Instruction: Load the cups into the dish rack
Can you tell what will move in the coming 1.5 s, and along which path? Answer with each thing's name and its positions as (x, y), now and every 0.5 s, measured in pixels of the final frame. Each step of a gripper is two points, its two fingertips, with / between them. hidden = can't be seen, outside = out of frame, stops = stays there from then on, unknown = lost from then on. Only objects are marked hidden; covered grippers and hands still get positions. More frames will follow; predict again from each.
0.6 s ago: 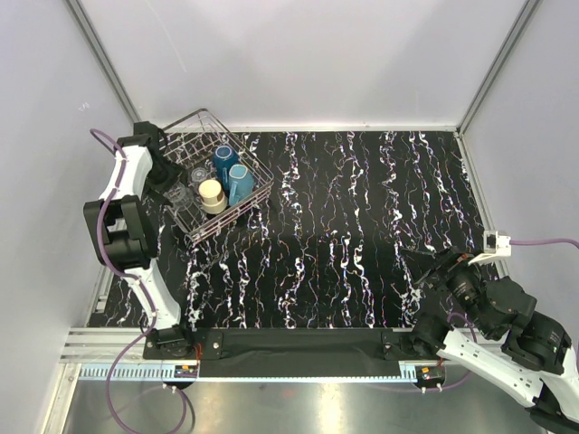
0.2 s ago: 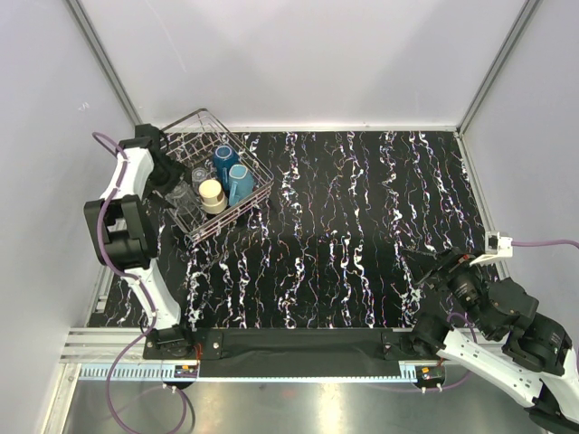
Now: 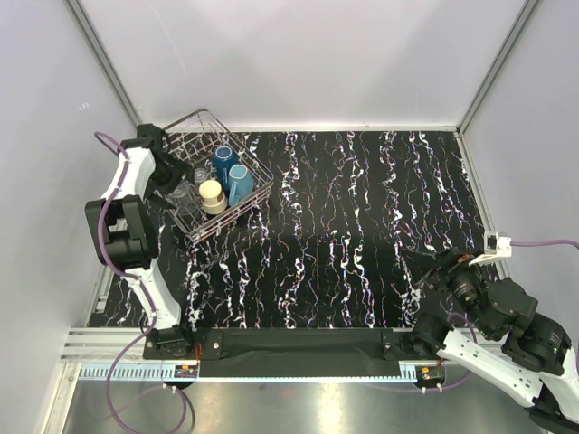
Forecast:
robot's left gripper: (175, 208)/(192, 185) (160, 198)/(179, 173) (237, 193)/(265, 185) (267, 207)/(293, 216)
robot's right gripper: (401, 250)/(425, 252) (393, 250)/(418, 251) (350, 247)/(381, 247) (332, 245)/(361, 252)

